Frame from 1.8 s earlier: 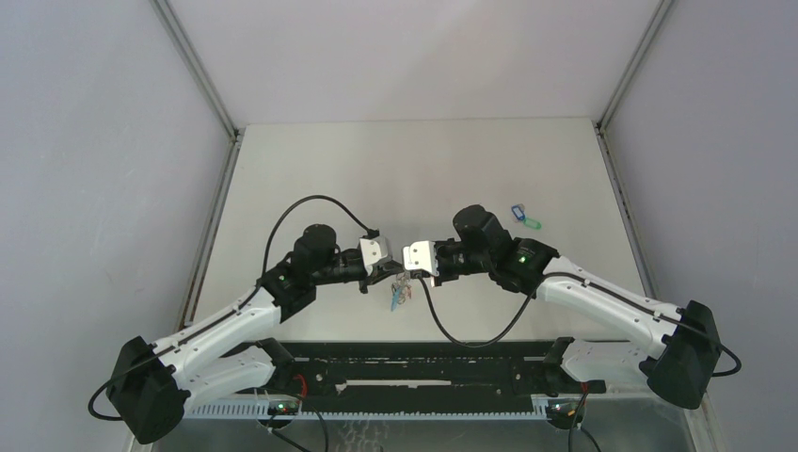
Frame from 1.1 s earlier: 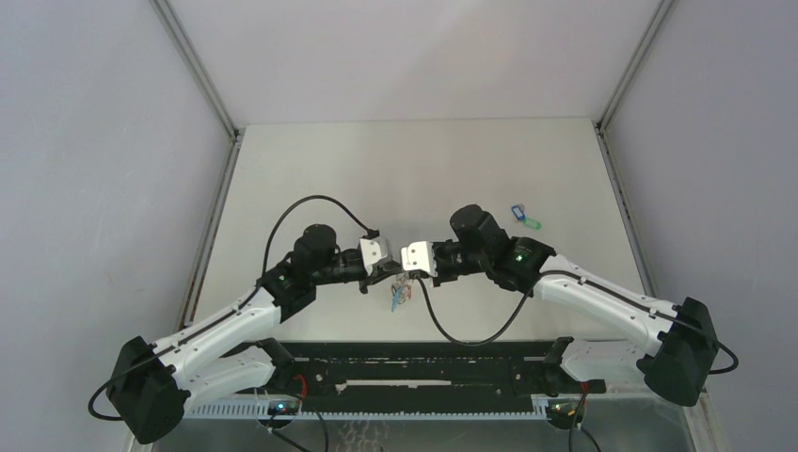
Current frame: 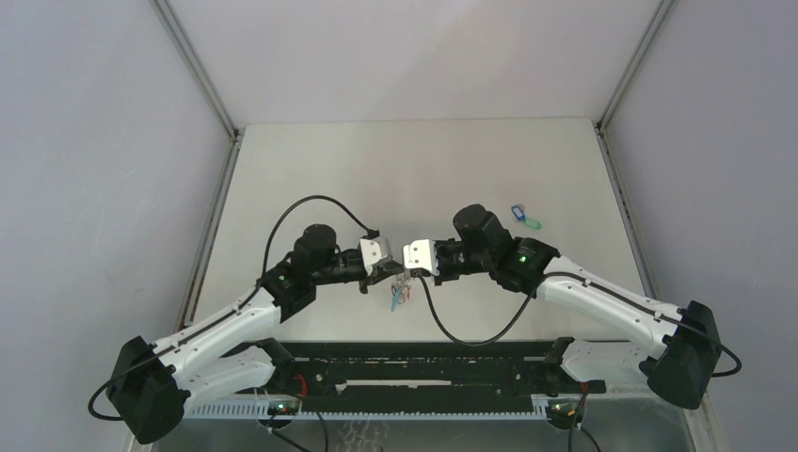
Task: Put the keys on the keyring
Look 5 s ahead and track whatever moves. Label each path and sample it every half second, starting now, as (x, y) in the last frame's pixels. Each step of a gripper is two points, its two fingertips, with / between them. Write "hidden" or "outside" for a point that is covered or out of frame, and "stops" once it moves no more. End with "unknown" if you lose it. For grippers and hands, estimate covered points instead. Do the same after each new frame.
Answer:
key with yellow tag: hidden hidden hidden hidden hidden hidden hidden hidden (466, 301) (460, 288) (449, 283)
robot's right gripper: (414, 266)/(414, 266) (413, 266)/(413, 265) (412, 265)/(412, 265) (414, 266)/(414, 265) (414, 267)/(414, 266) (412, 266)/(412, 266) (416, 264)/(416, 263) (447, 278)/(447, 277) (471, 296)/(472, 295) (461, 276)/(461, 275) (452, 264)/(464, 260)

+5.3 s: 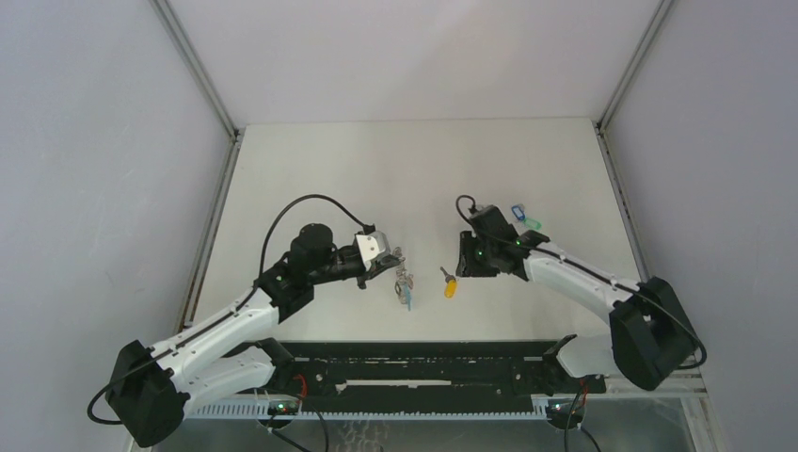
robot's right gripper: (459, 271)/(470, 272) (455, 271)/(461, 274) (455, 274)/(461, 277) (454, 276)/(458, 279) (454, 278)/(455, 278) (458, 258)/(458, 258) (461, 265)/(461, 265) (448, 259)/(449, 259) stops

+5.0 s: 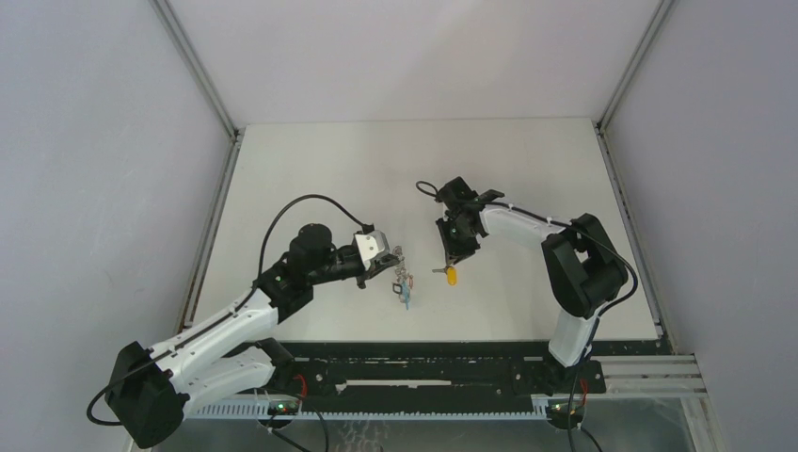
key with yellow tag: (448, 273) (447, 274) (446, 275) (446, 275) (445, 275) (445, 275) (446, 275) (445, 253) (433, 247) (421, 253) (414, 265)
robot's right gripper: (449, 262)/(454, 261) (451, 263)/(456, 262) (451, 267)/(454, 266) (449, 264)/(452, 264) (449, 263)/(451, 263) (449, 265)/(451, 265) (449, 265)/(450, 265) (445, 242)/(446, 241) (432, 236)/(432, 235) (422, 252)/(422, 251) (413, 265)/(413, 264)

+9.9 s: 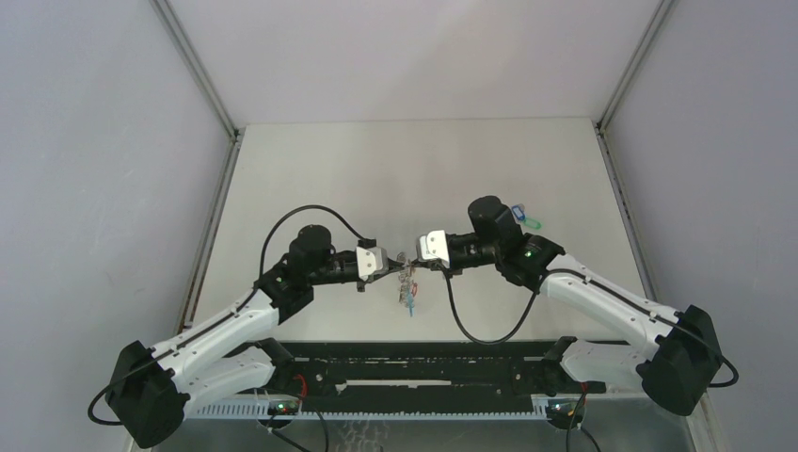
keyring with tagged keys: (407, 282) (407, 282) (407, 282) (407, 283) (408, 283) (409, 283) (408, 280) (397, 273) (394, 270) stops
key with yellow tag: (411, 268) (411, 270) (411, 271) (411, 272) (410, 273) (407, 270) (429, 303) stops
robot's left gripper: (404, 266)/(404, 266) (404, 267)/(404, 267) (404, 268)/(404, 268) (405, 271)/(405, 271) (406, 272)/(406, 272) (406, 270)/(406, 270) (405, 265)/(405, 265) (393, 256)/(393, 256) (386, 252)/(386, 252) (383, 248)/(383, 248) (381, 246)/(381, 246)
robot's right gripper: (411, 265)/(411, 264) (411, 266)/(411, 265) (410, 266)/(410, 266) (409, 268)/(409, 268) (408, 270)/(408, 269) (404, 270)/(403, 263) (416, 263)/(415, 252) (433, 276)/(439, 262) (431, 293)/(433, 285) (428, 303)/(428, 294) (425, 304)/(425, 298)

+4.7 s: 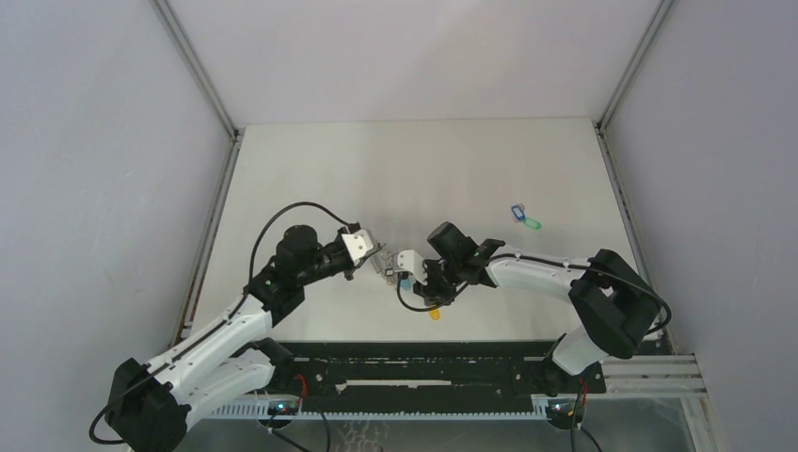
key with yellow tag: (431, 306) (432, 306) (432, 307) (433, 307) (440, 299) (451, 284) stops
robot's right gripper: (425, 304)/(425, 296) (427, 305)/(427, 299) (426, 304)/(426, 300) (431, 305)/(431, 304) (439, 291)/(439, 290) (459, 276)/(460, 276) (456, 276)/(463, 272) (456, 275)/(468, 268) (455, 278)/(462, 275) stops

